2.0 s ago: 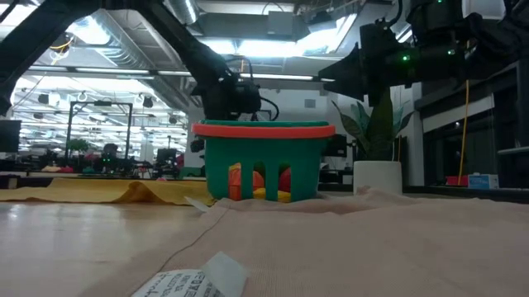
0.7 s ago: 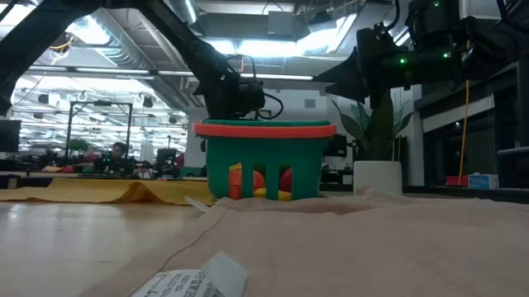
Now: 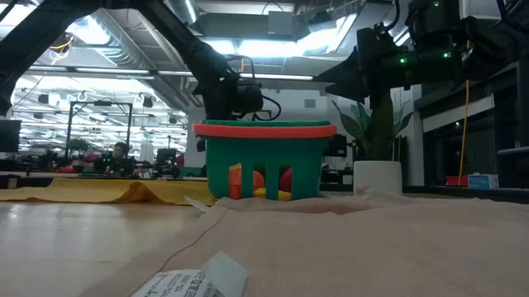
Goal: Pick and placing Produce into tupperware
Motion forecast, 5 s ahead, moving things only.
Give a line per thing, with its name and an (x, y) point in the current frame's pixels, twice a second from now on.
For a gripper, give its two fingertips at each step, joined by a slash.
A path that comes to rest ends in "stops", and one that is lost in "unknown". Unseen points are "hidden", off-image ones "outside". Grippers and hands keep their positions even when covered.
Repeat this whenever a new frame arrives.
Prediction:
robot's left gripper: (235, 181)/(231, 183) (231, 182)/(230, 182) (231, 180)/(229, 182) (245, 153)/(245, 153) (242, 158)/(242, 157) (250, 161)/(250, 159) (250, 163)/(246, 165) (248, 168)/(244, 172) (250, 172)/(245, 177) (251, 172)/(245, 177) (248, 181)/(242, 185)

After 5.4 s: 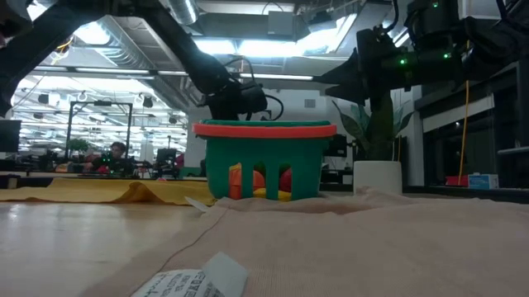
red toy strawberry: hidden hidden hidden hidden (241, 119) (228, 115) (223, 101) (222, 85) (229, 78) (251, 87) (255, 95)
robot's left gripper: (248, 180)/(244, 183) (250, 181)/(247, 183) (247, 182)/(247, 182) (240, 161)/(240, 161) (236, 123)/(236, 123) (219, 118)/(219, 118) (201, 88)/(201, 88) (203, 80)/(203, 80) (216, 80)/(216, 80) (243, 94)/(243, 94) (242, 93)/(242, 93)
robot's right gripper: (321, 79)/(327, 91) (321, 80)/(327, 92) (321, 80)/(327, 92) (321, 80)/(327, 92) (321, 81)/(327, 92) (321, 81)/(327, 92) (321, 78)/(327, 88) (321, 78)/(327, 88) (321, 79)/(326, 90) (321, 69)/(321, 84) (322, 75)/(322, 89)

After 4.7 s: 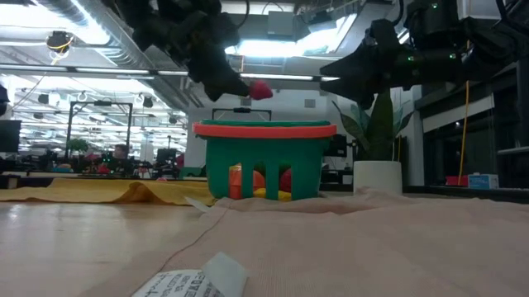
red toy strawberry: (260, 90) (255, 100) (260, 120) hidden hidden hidden hidden hidden hidden hidden hidden
robot's left gripper: (247, 93)/(247, 93) (244, 101)/(244, 101) (250, 121)/(250, 121) (249, 116)/(248, 113) (216, 115)/(216, 114) (178, 117)/(178, 117) (169, 125)/(169, 125) (172, 123)/(173, 122) (167, 127)/(168, 125) (165, 129)/(164, 129) (168, 150)/(163, 150)

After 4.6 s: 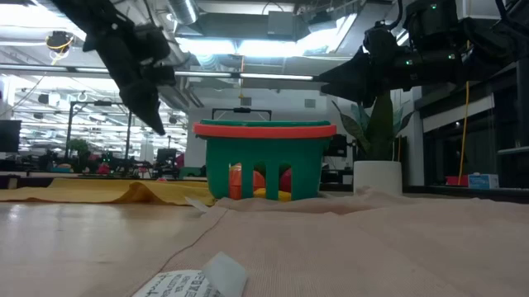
robot's left gripper: (164, 135)/(163, 134) (169, 152)/(163, 151) (165, 160)/(160, 159) (165, 160)/(161, 160) (169, 159)/(164, 159) (166, 175)/(160, 174) (165, 180)/(160, 181) (166, 180)/(161, 181) (166, 180)/(161, 181) (158, 186)/(153, 188) (159, 186)/(155, 188)

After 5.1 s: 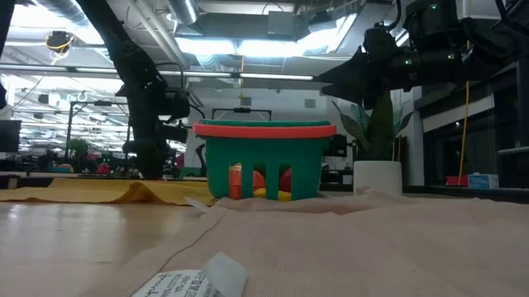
robot's left gripper: (159, 186)/(155, 188) (160, 186)/(157, 187) (161, 185)/(160, 186) (164, 184)/(164, 184) (160, 185)/(158, 187) (157, 185)/(155, 187) (155, 185)/(153, 187) (168, 178)/(165, 181) (162, 176)/(157, 178) (157, 176)/(151, 178) (154, 181)/(148, 182)

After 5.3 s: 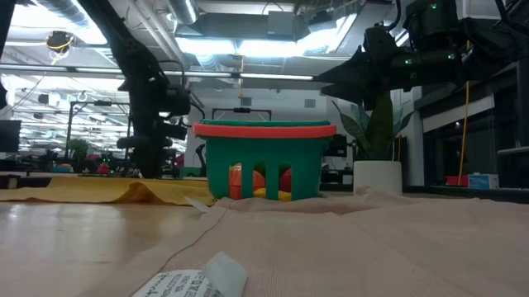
red toy strawberry: hidden hidden hidden hidden (172, 156) (178, 150) (193, 128) (223, 83) (246, 61) (255, 76) (262, 89)
pink toy radish: hidden hidden hidden hidden (172, 156) (178, 150) (193, 128) (223, 83) (246, 61) (255, 76) (262, 89)
robot's left gripper: (156, 181)/(150, 182) (151, 186)/(145, 188) (147, 186)/(144, 188) (149, 181)/(147, 182) (170, 162)/(169, 161) (177, 156)/(177, 153) (190, 139)/(188, 135) (234, 79)/(231, 74) (251, 60)/(248, 54) (265, 79)/(262, 73) (267, 93)/(266, 88)

